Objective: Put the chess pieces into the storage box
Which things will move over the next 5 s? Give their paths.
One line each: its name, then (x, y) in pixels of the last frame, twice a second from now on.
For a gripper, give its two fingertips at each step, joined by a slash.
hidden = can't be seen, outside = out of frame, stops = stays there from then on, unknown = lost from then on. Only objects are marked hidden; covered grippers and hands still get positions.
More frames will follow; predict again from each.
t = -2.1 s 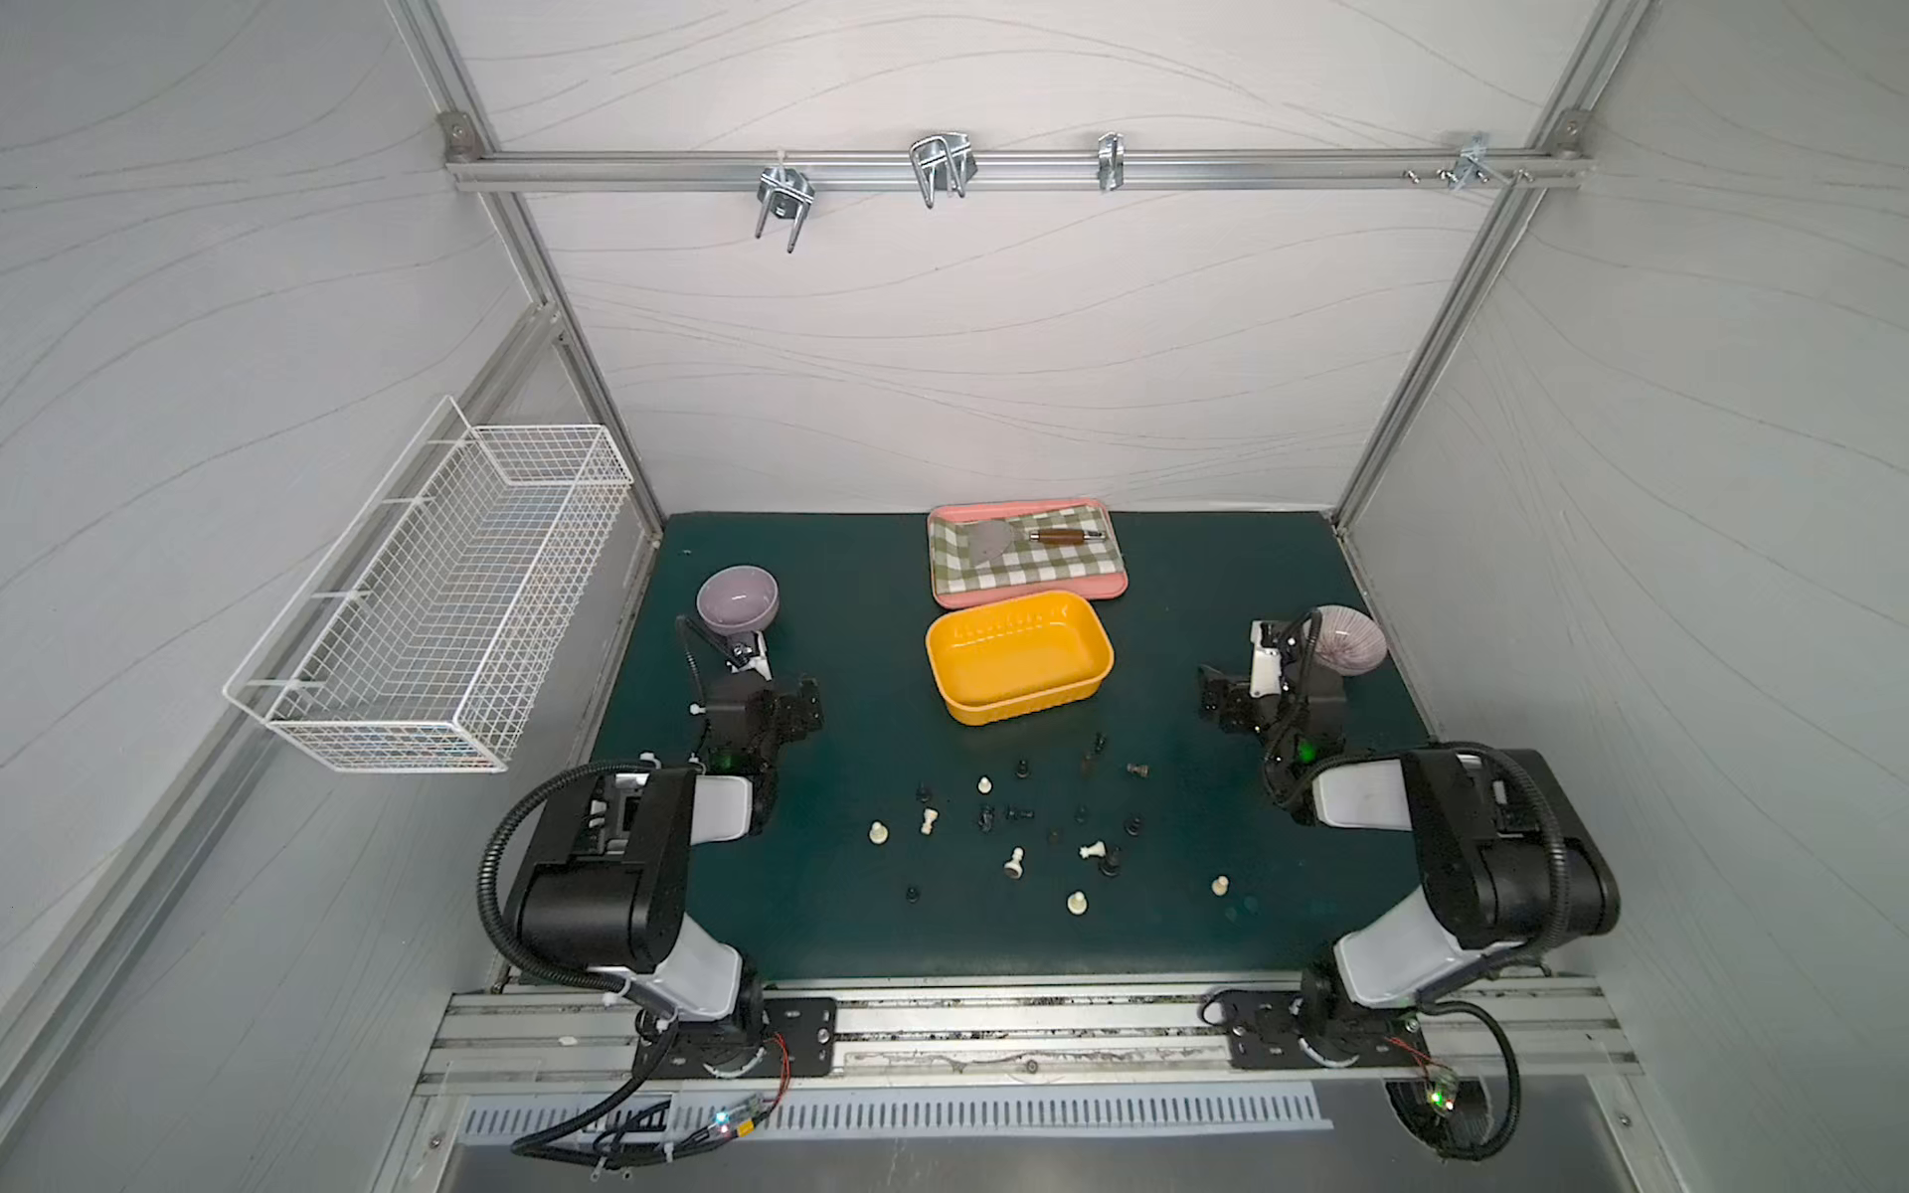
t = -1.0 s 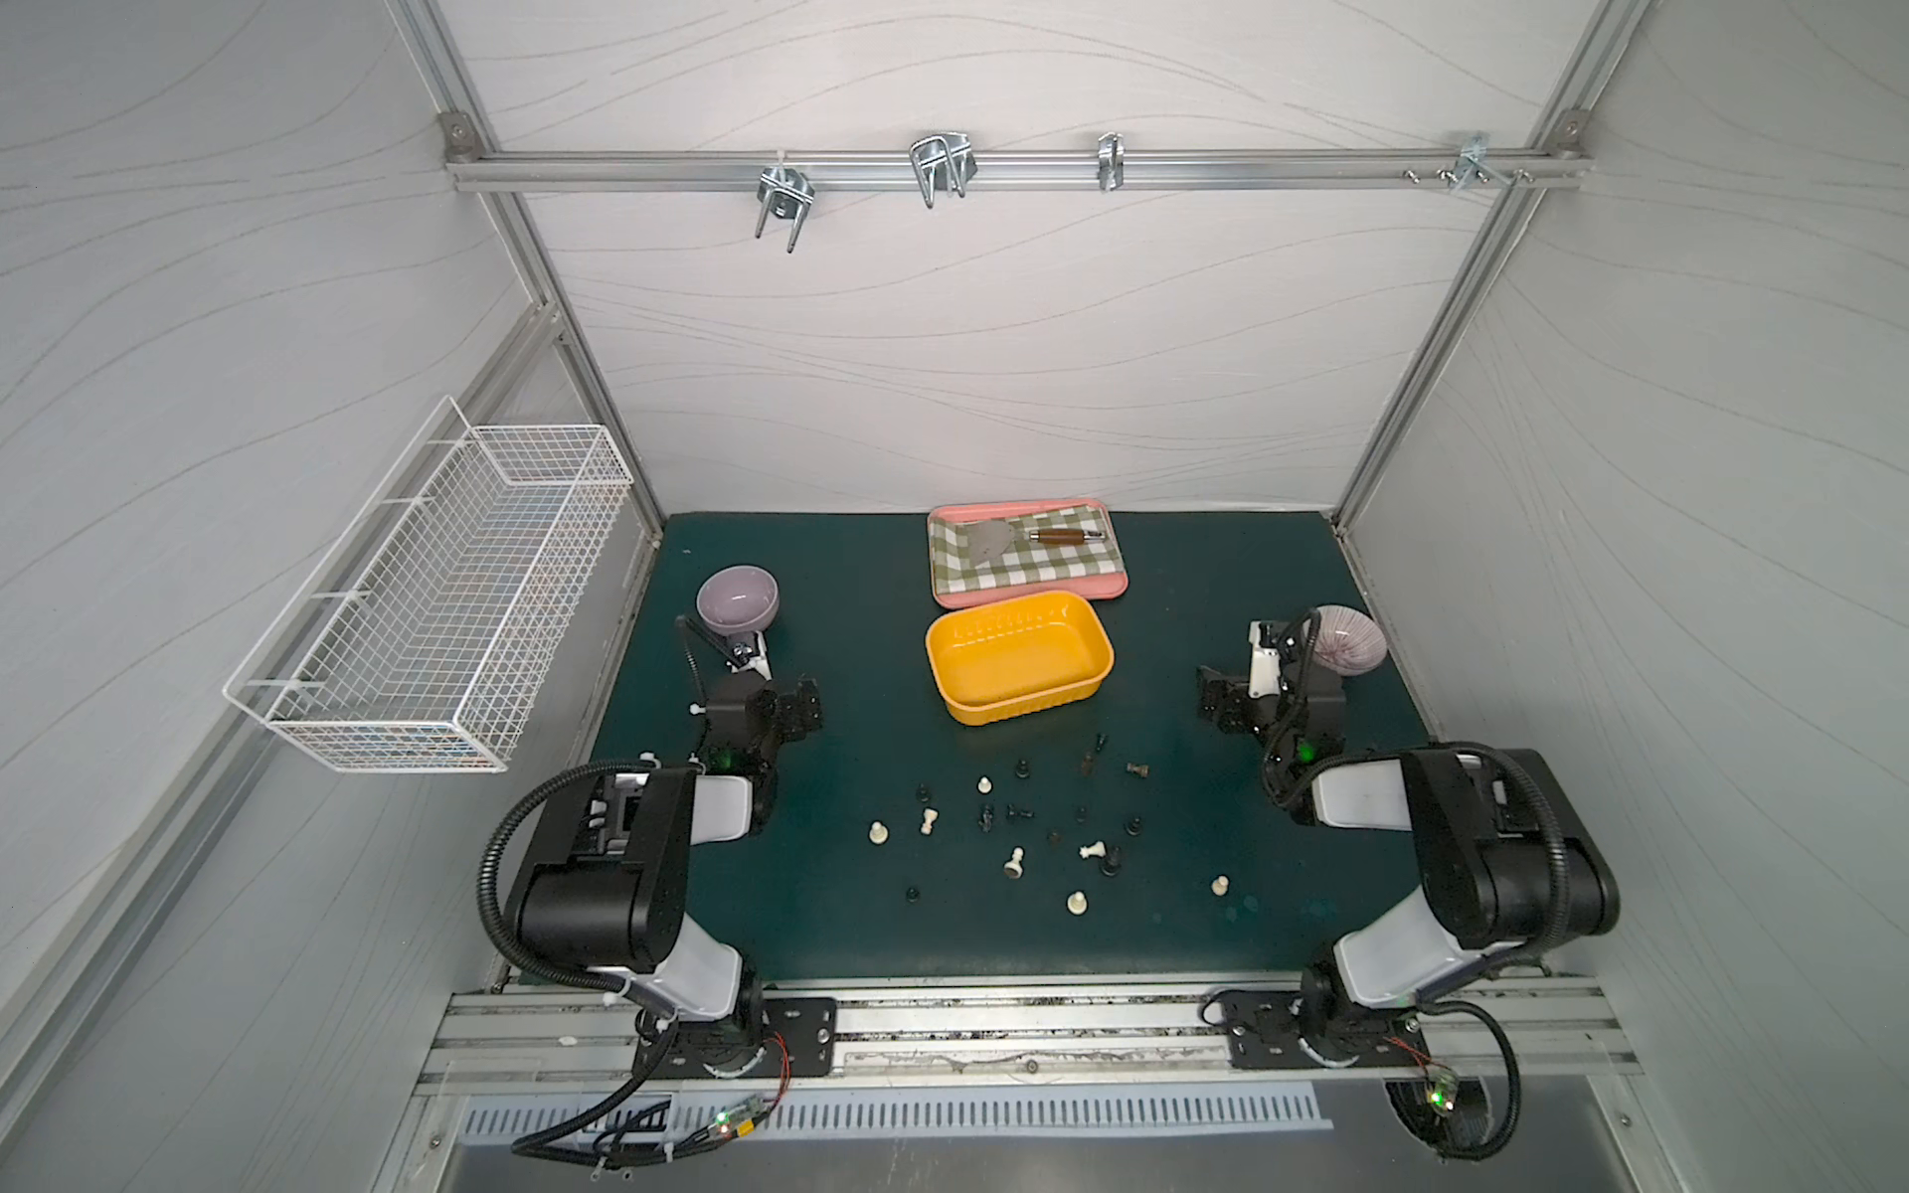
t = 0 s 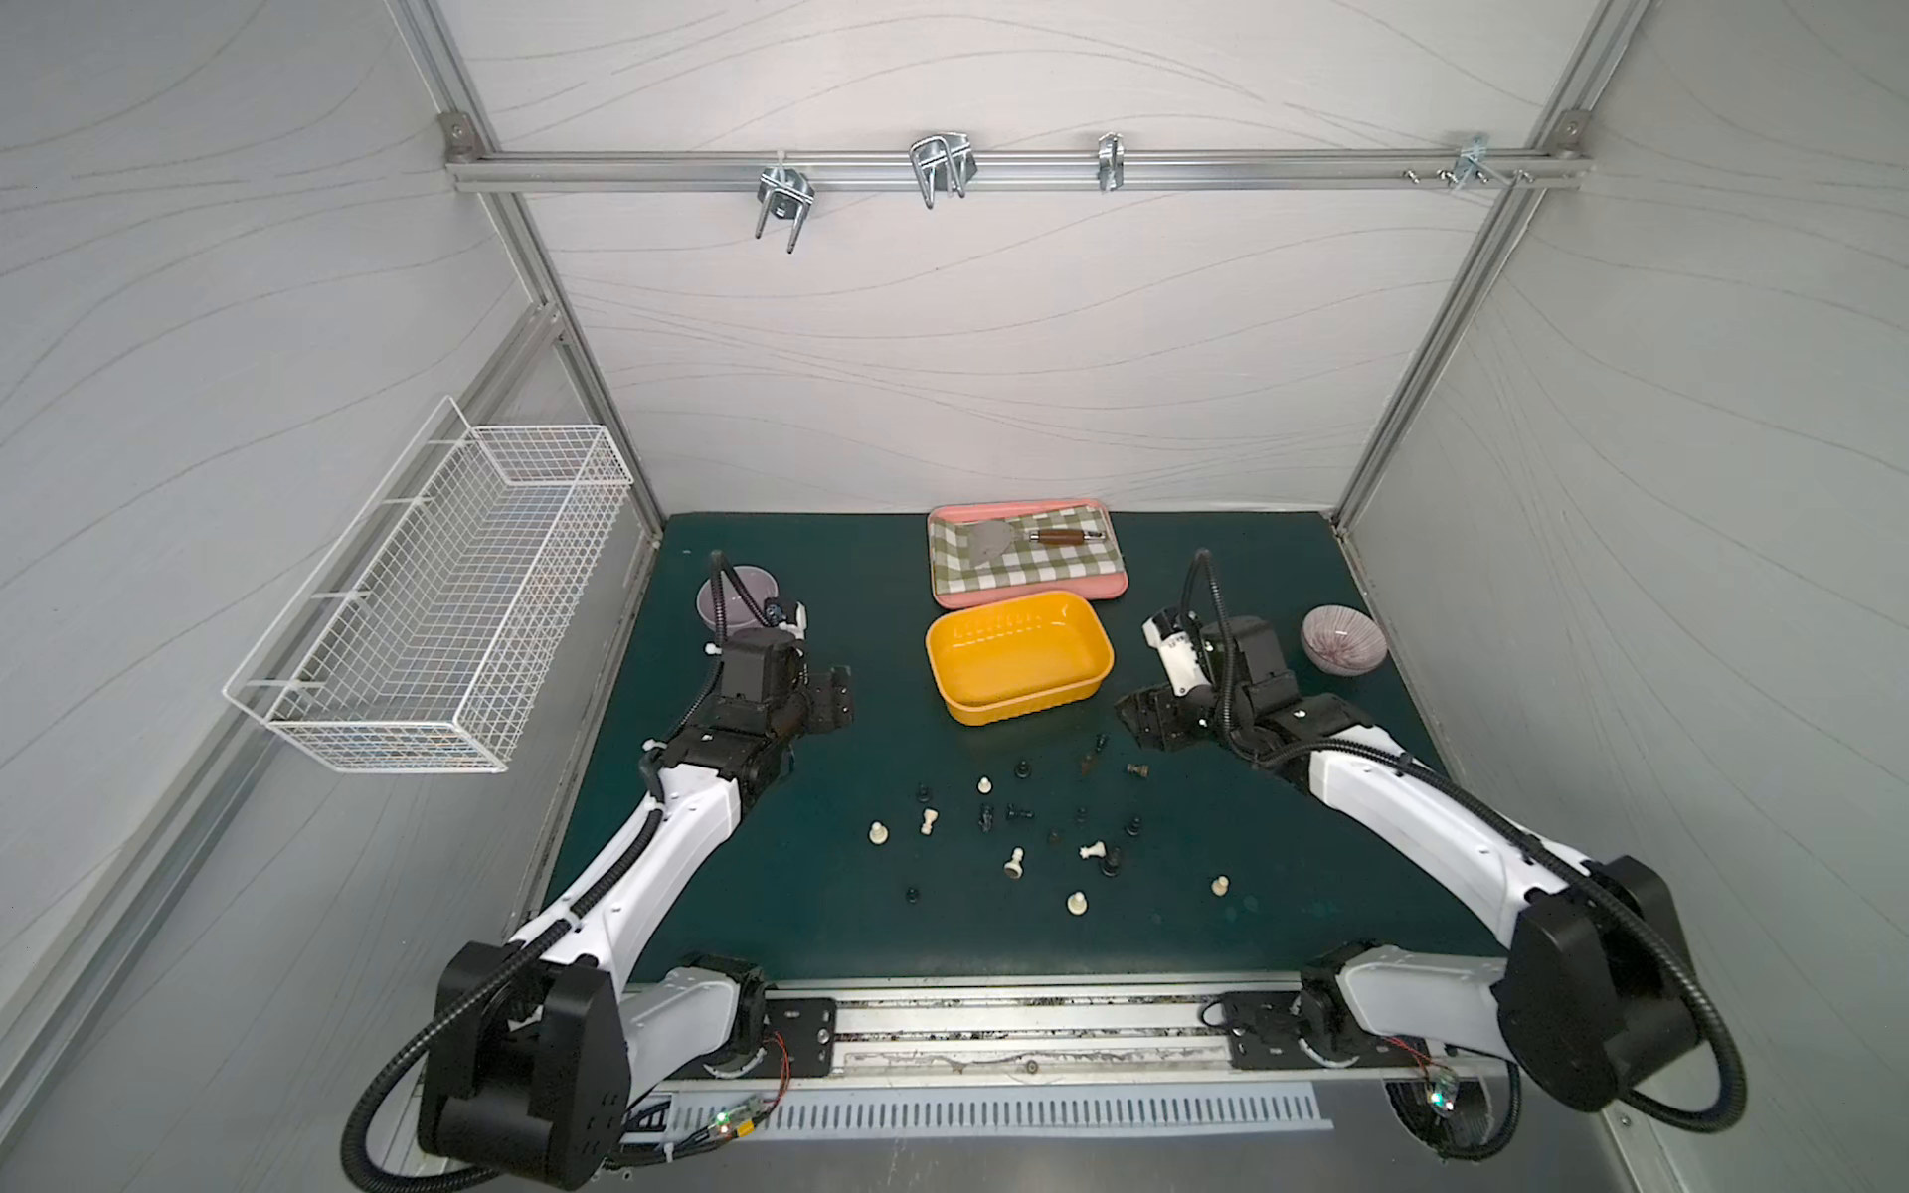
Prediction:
dark brown chess piece: (1136, 769) (1136, 769) (1136, 769) (1136, 769) (1136, 769) (1137, 769) (1137, 765) (1118, 718) (1086, 645) stops
right gripper: (1122, 704)/(1134, 740) (1129, 735)/(1138, 769) (1128, 739)/(1139, 769) (1125, 745)/(1140, 771) (1129, 754)/(1143, 776) (1134, 761)/(1145, 778) (1134, 759)/(1143, 772) (1115, 712)/(1124, 724) (1083, 639)/(1092, 651) stops

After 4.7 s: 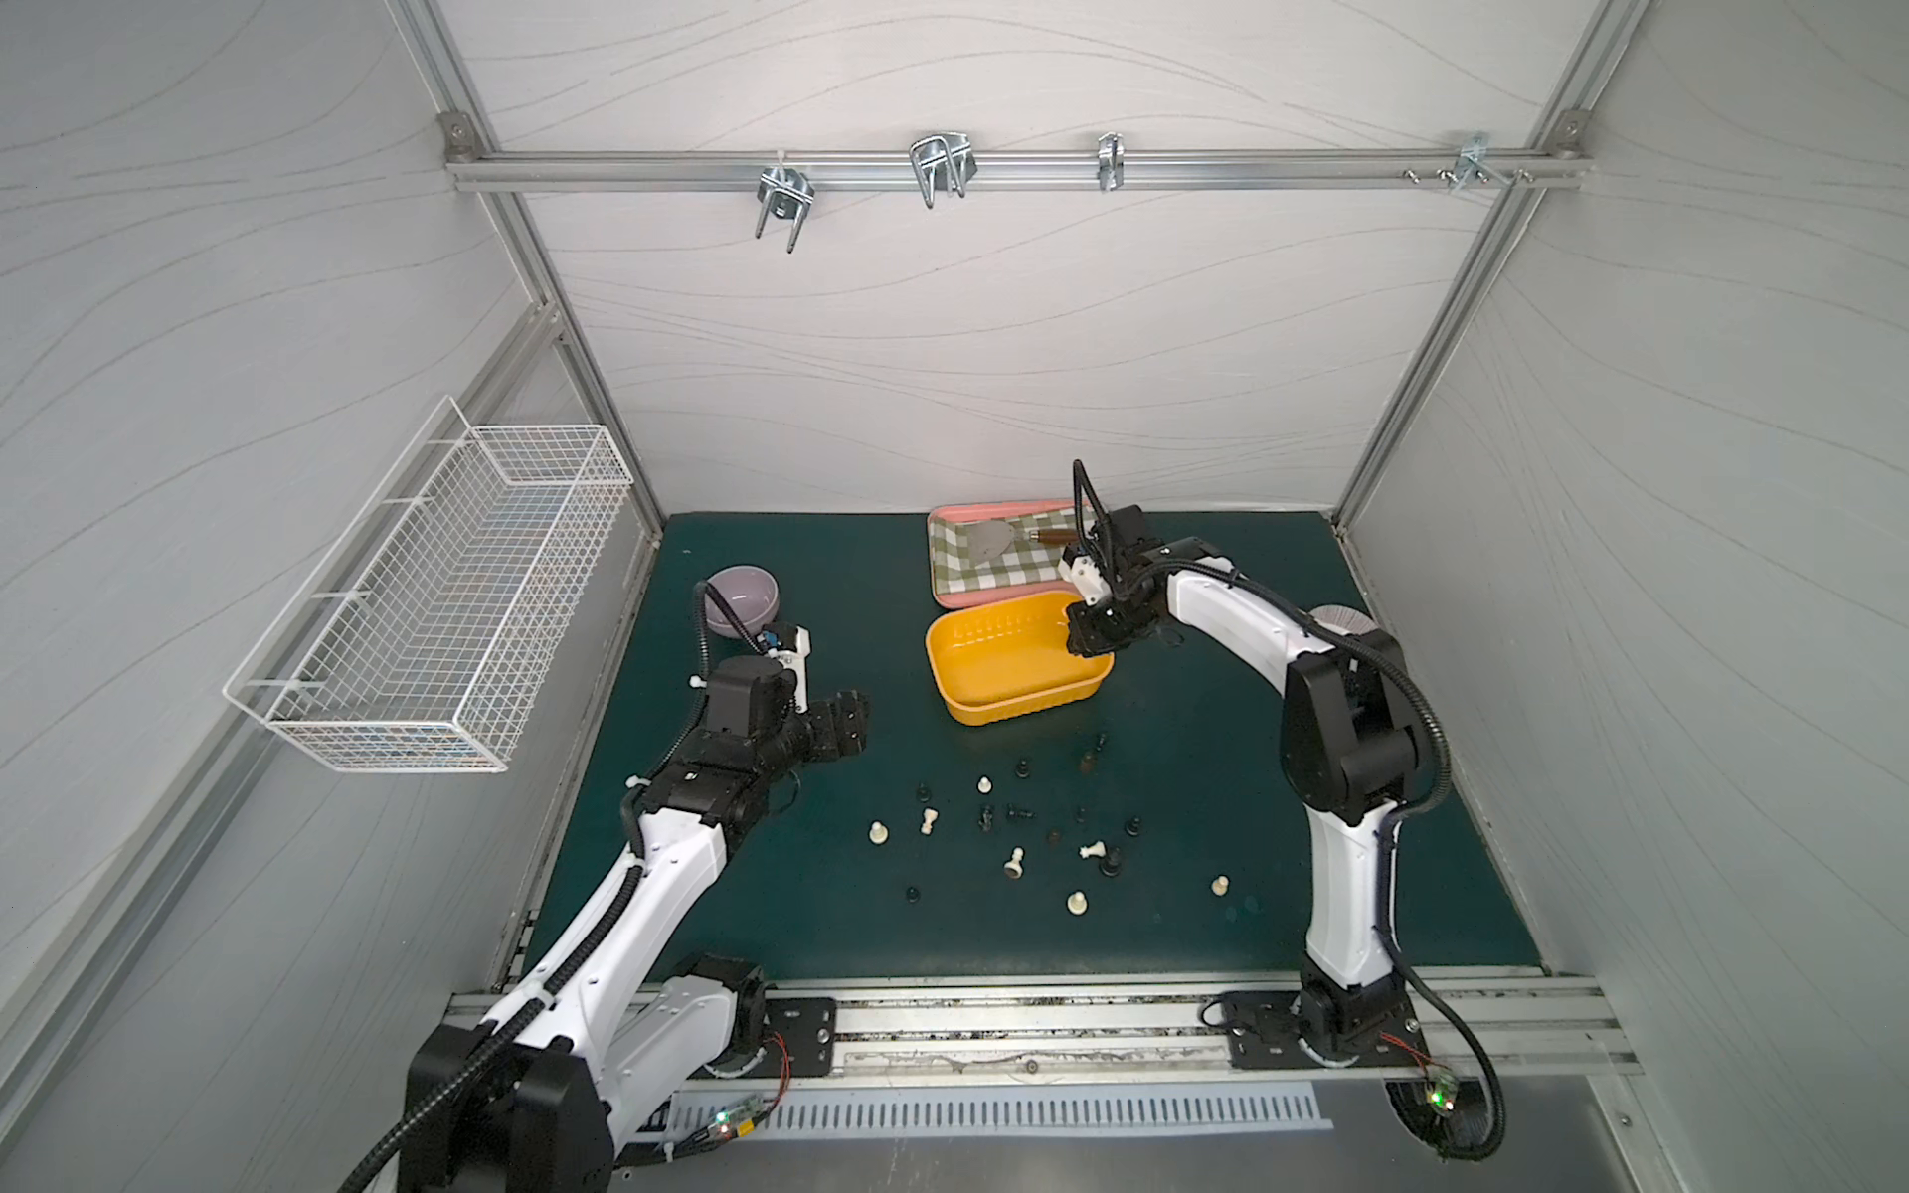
left gripper: (865, 698)/(865, 743) (865, 698)/(865, 743) (865, 701)/(865, 746) (864, 710)/(864, 756) (863, 718)/(863, 766) (882, 737)/(880, 785) (922, 769)/(912, 817) (940, 764)/(926, 806) (940, 768)/(928, 804) stops
right gripper: (1071, 641)/(1080, 653) (1068, 638)/(1077, 653) (1062, 629)/(1077, 650) (1108, 660)/(1123, 685) (1154, 691)/(1169, 720) (1179, 713)/(1196, 743) (1179, 718)/(1197, 748) (1181, 728)/(1198, 756) stops

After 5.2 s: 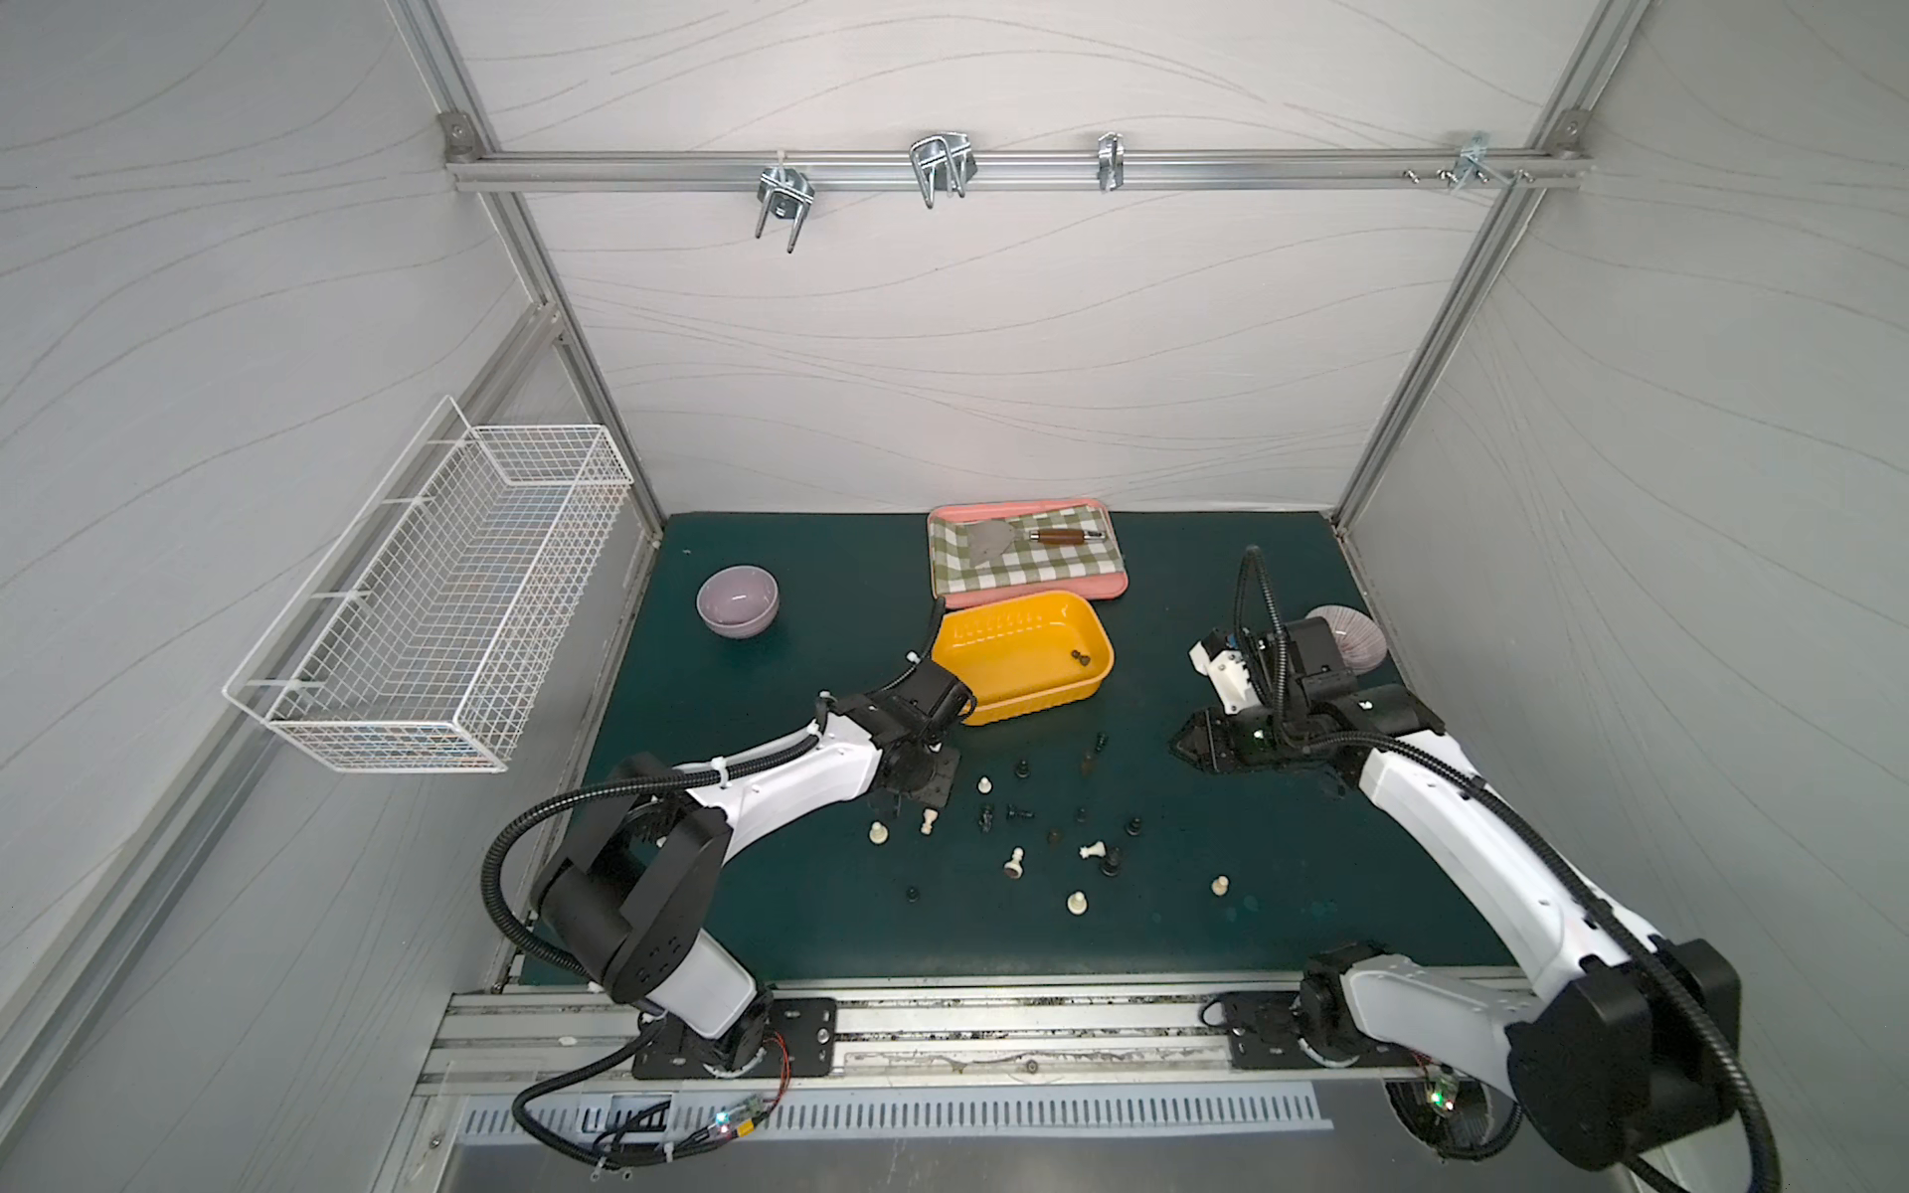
left gripper: (943, 781)/(937, 799) (1005, 674)/(999, 689) (1057, 634)/(1051, 646) (1078, 628)/(1072, 640) (1083, 629)/(1073, 645) (1088, 623)/(1070, 648) (1071, 621)/(1053, 652) (1058, 635)/(1043, 670) (1044, 653)/(1029, 691) (1029, 673)/(1013, 713) (1016, 691)/(998, 733)
right gripper: (1172, 737)/(1190, 767) (1175, 737)/(1193, 767) (1175, 739)/(1193, 767) (1177, 743)/(1195, 772) (1181, 749)/(1198, 779) (1184, 755)/(1202, 785) (1182, 757)/(1200, 787) (1174, 762)/(1192, 792) (1167, 766)/(1183, 798) (1157, 767)/(1172, 798) (1143, 764)/(1158, 793)

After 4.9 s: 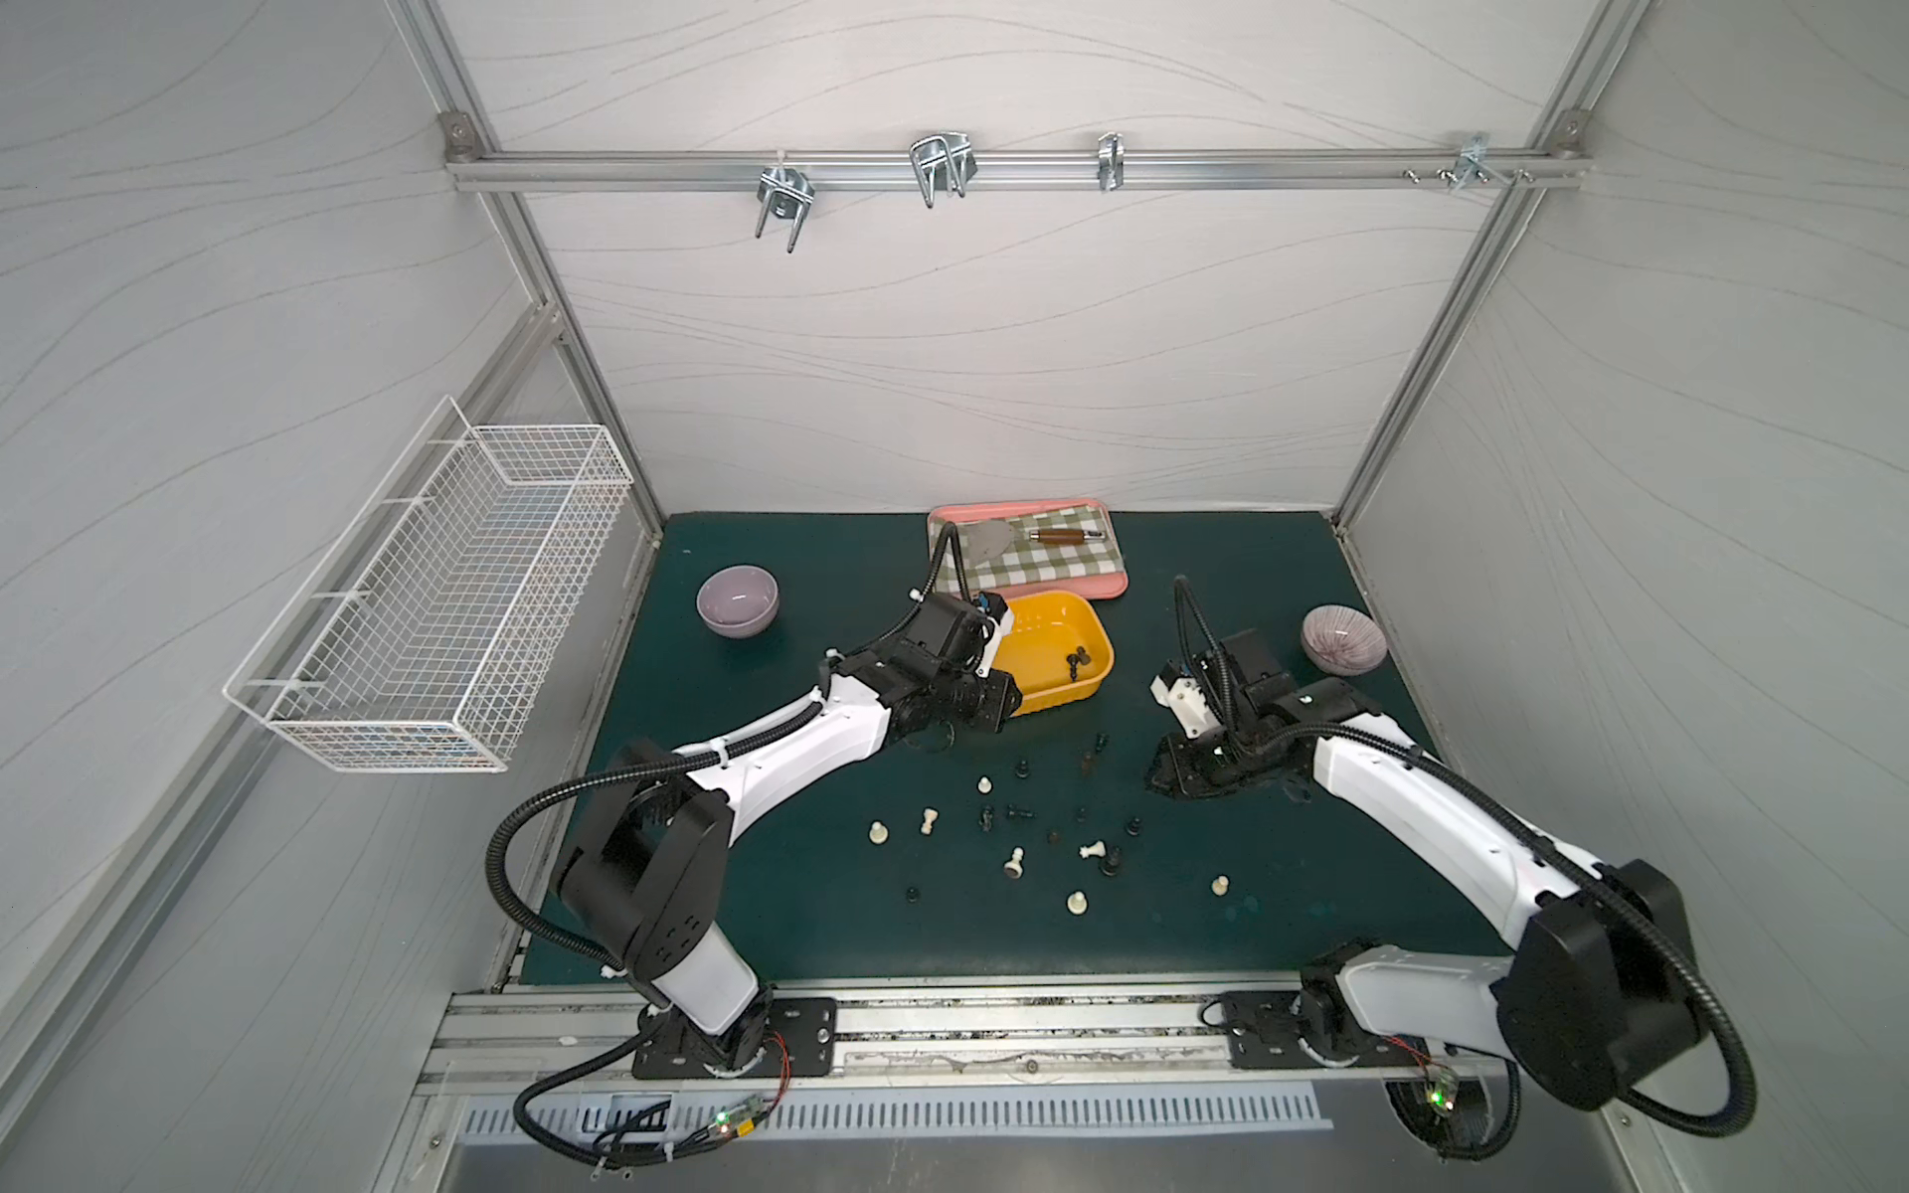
dark brown chess piece: (1086, 764) (1086, 764) (1086, 764) (1086, 764) (1086, 764) (1083, 756) (1071, 689) (1053, 620) (1065, 617) (1067, 630) (1072, 633)
left gripper: (1017, 689)/(999, 731) (1011, 701)/(993, 743) (1005, 714)/(987, 756) stops
right gripper: (1148, 767)/(1163, 796) (1122, 754)/(1137, 781) (1096, 742)/(1111, 767) (1080, 740)/(1095, 764) (1079, 750)/(1092, 767) (1077, 746)/(1089, 758) (1068, 674)/(1080, 689) (1056, 608)/(1065, 620) (1065, 605)/(1074, 617) stops

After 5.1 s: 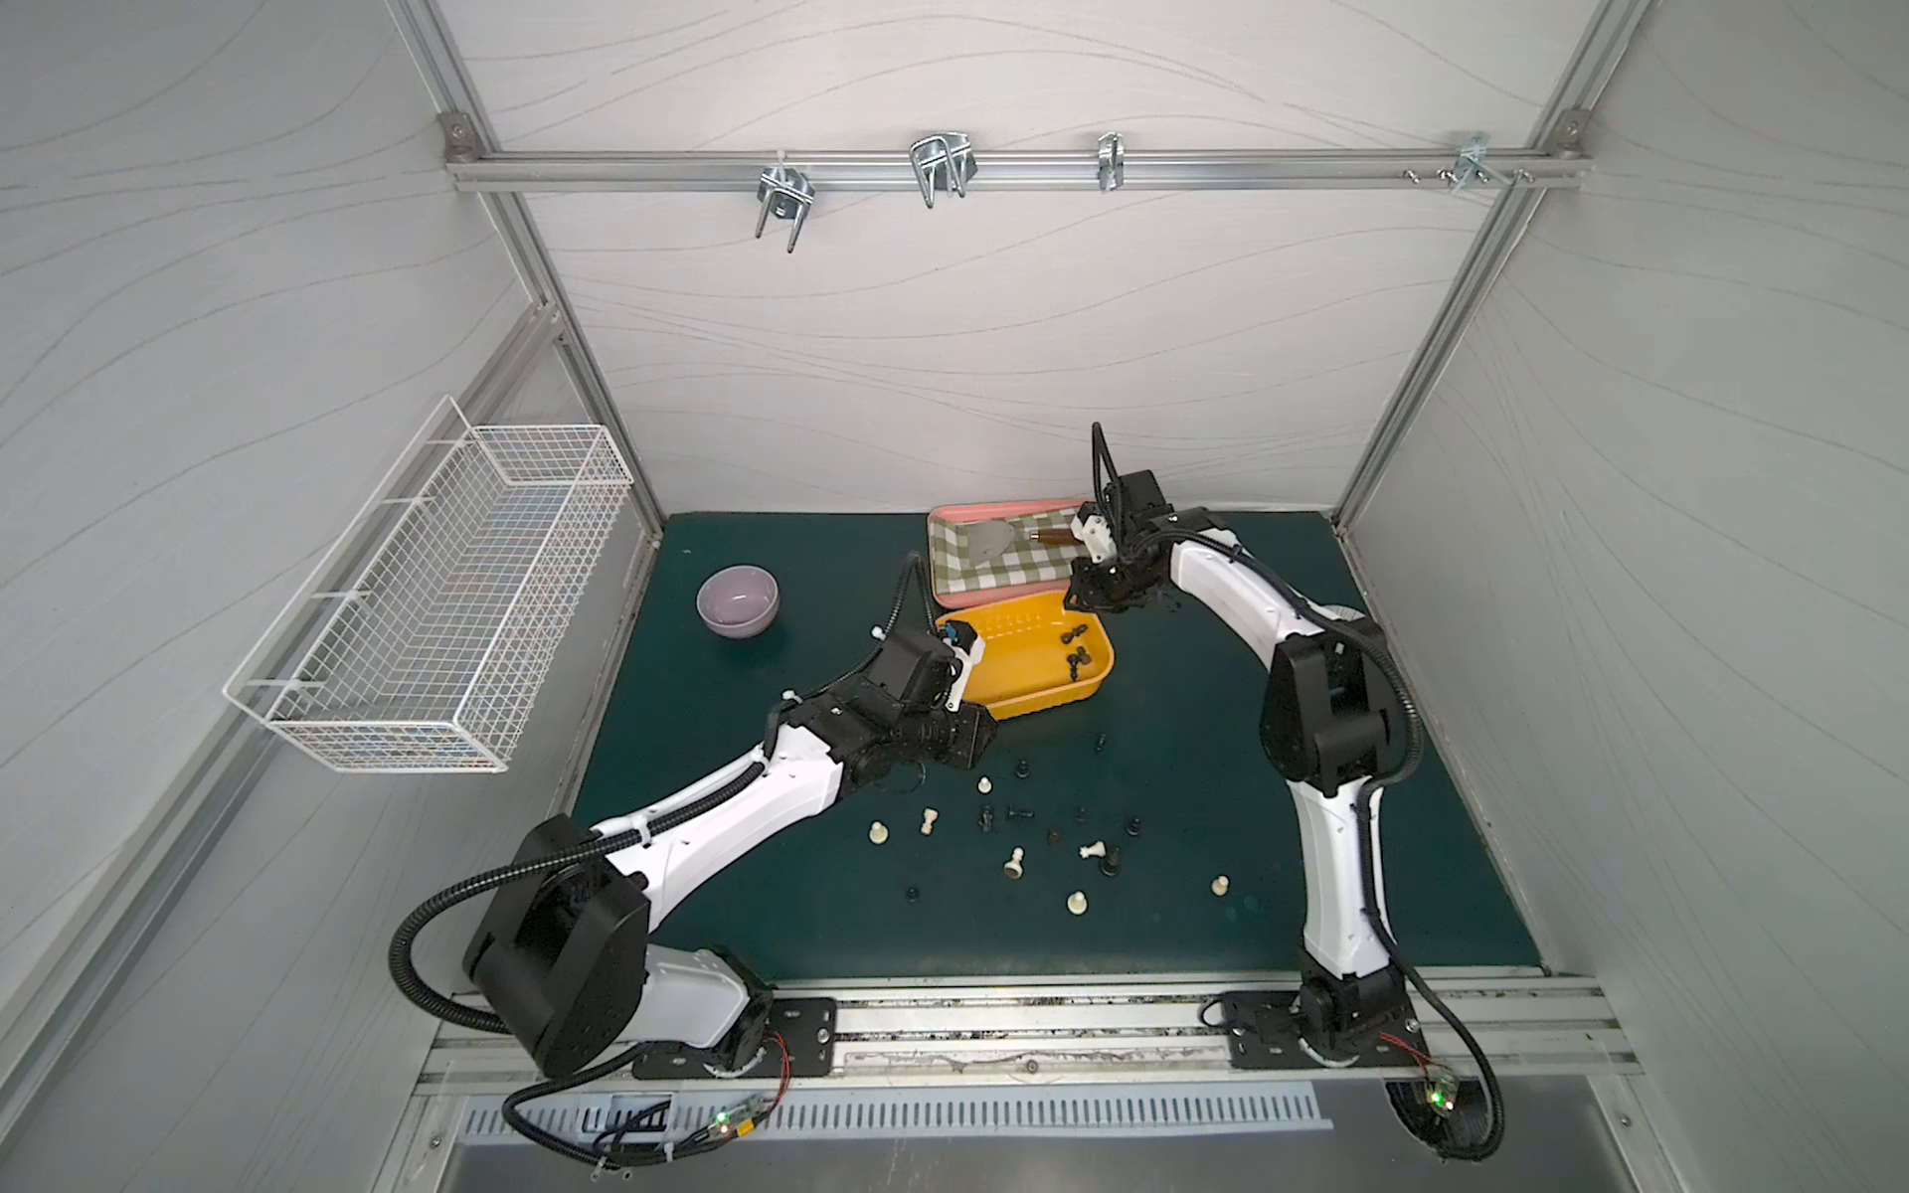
left gripper: (993, 719)/(975, 761) (990, 719)/(972, 764) (987, 728)/(972, 769) (1007, 740)/(990, 779) (1035, 743)/(1011, 778) (1047, 746)/(1020, 778) (1044, 755)/(1017, 784) (1035, 764)/(1020, 784) (1035, 769)/(1023, 784) (1031, 733)/(1019, 748) (1005, 671)/(993, 686)
right gripper: (1065, 594)/(1080, 611) (1074, 582)/(1089, 602) (1101, 617)/(1116, 644) (1140, 704)/(1158, 736) (1172, 775)/(1190, 805) (1184, 796)/(1202, 829) stops

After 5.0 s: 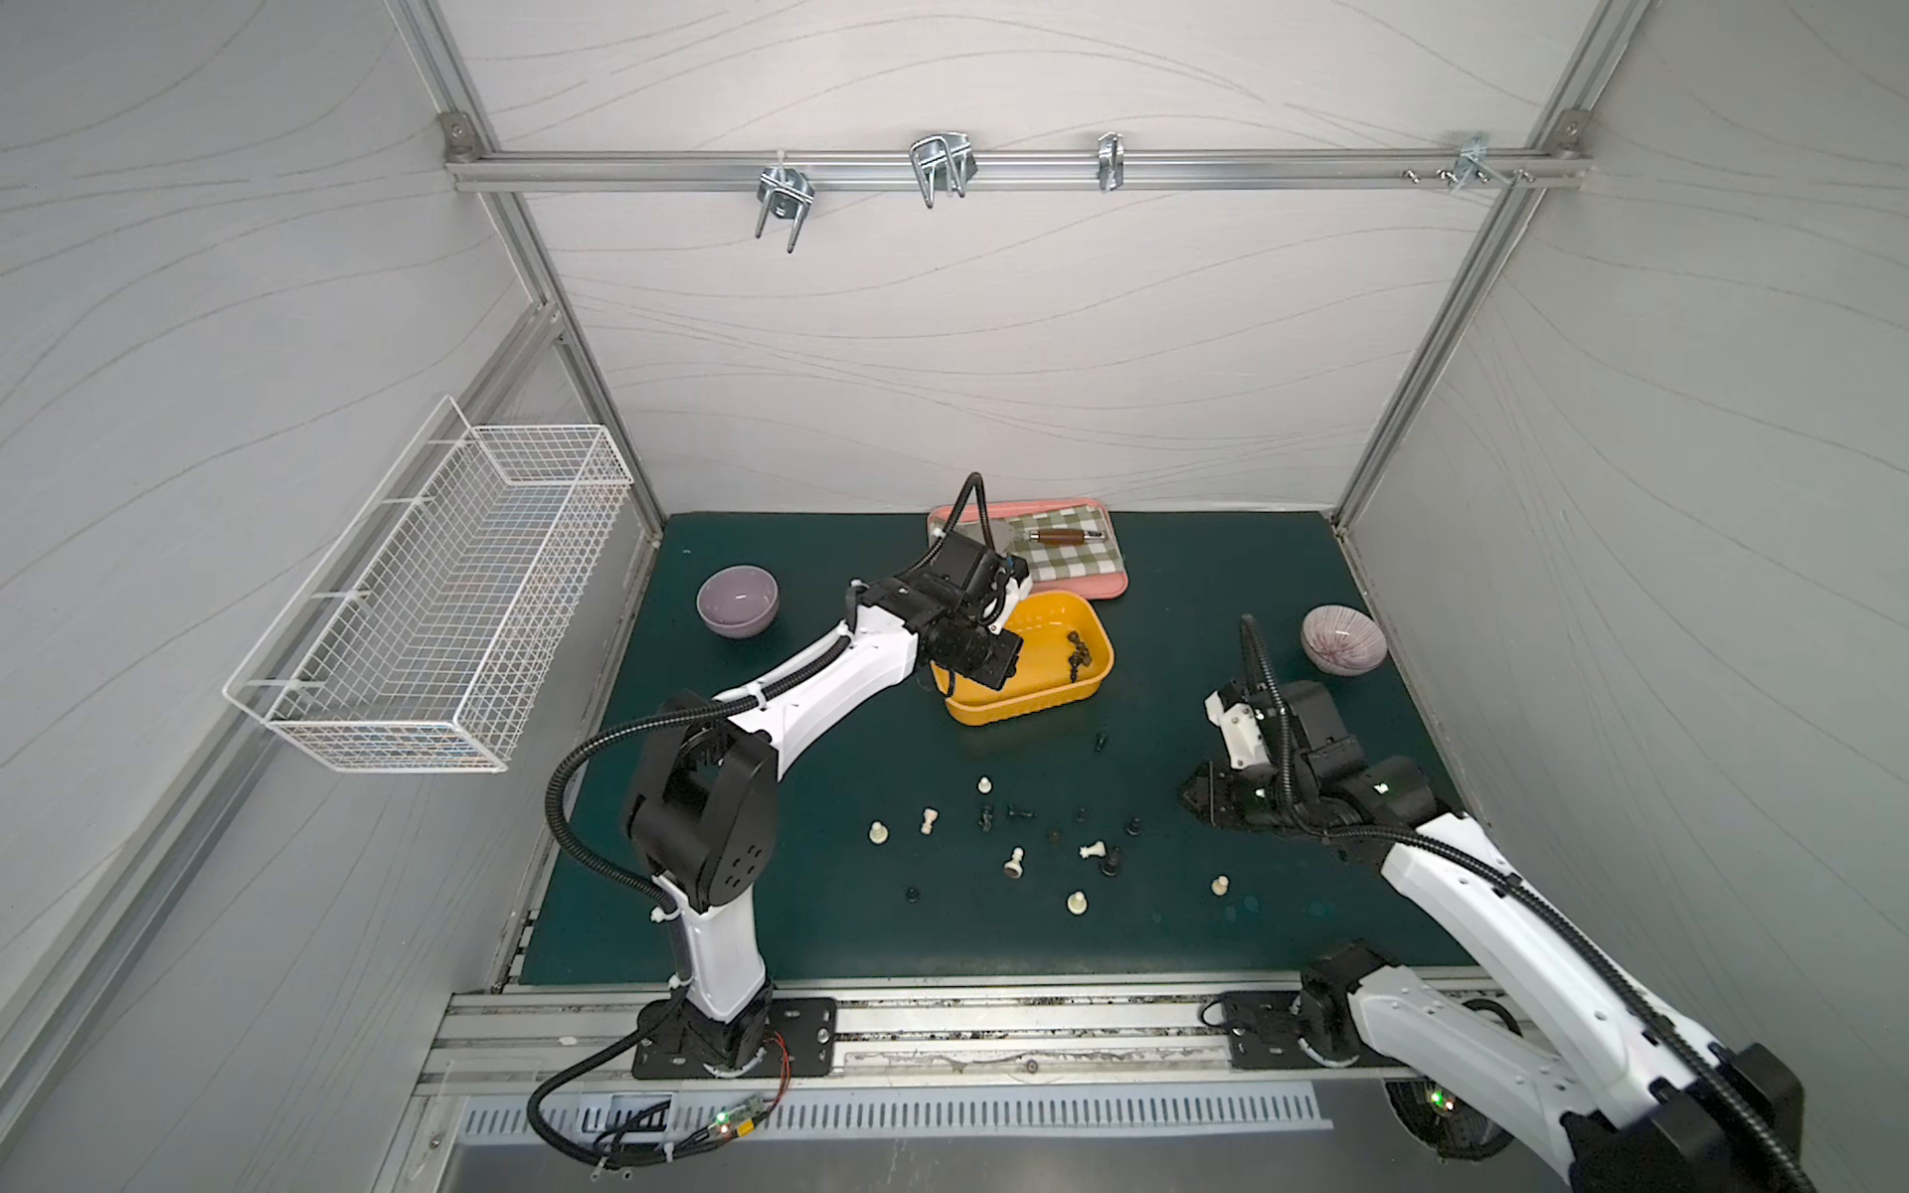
black chess piece: hidden hidden hidden (982, 654) (1023, 670) (1042, 683) (1031, 689) (1012, 692) (1007, 692) (1025, 690) (1041, 684)
left gripper: (1005, 671)/(993, 686) (977, 629)/(968, 642) (975, 619)/(960, 633) (982, 611)/(959, 631) (978, 611)/(956, 636) (975, 617)/(955, 646) (975, 630)/(957, 664) (977, 644)/(961, 680) stops
right gripper: (1181, 787)/(1199, 820) (1182, 790)/(1200, 823) (1187, 796)/(1205, 829) (1187, 801)/(1204, 834) (1185, 806)/(1203, 838) (1188, 816)/(1206, 848) (1198, 834)/(1216, 864) (1204, 855)/(1222, 883) (1201, 867)/(1221, 892) stops

